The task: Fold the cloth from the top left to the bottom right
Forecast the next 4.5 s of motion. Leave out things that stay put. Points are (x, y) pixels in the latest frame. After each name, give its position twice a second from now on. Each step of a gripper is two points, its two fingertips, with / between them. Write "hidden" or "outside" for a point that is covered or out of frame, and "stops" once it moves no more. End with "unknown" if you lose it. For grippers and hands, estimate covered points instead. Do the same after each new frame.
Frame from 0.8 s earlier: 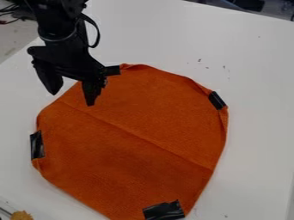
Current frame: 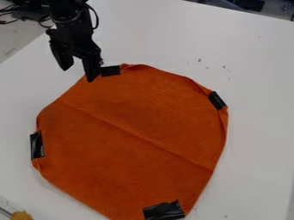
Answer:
orange cloth with black tape: (133, 141) (133, 141) (133, 141) (133, 140) (132, 139) (128, 131) (130, 141) (132, 148) stops
black robot gripper: (65, 70)/(90, 81) (84, 63)/(105, 76) (96, 62)/(115, 73) (102, 68)/(115, 76) (107, 72)/(113, 76) (107, 54)/(113, 58) (113, 82)/(120, 85) (121, 124)/(129, 126) (117, 124)/(136, 135) (112, 116)/(142, 135)

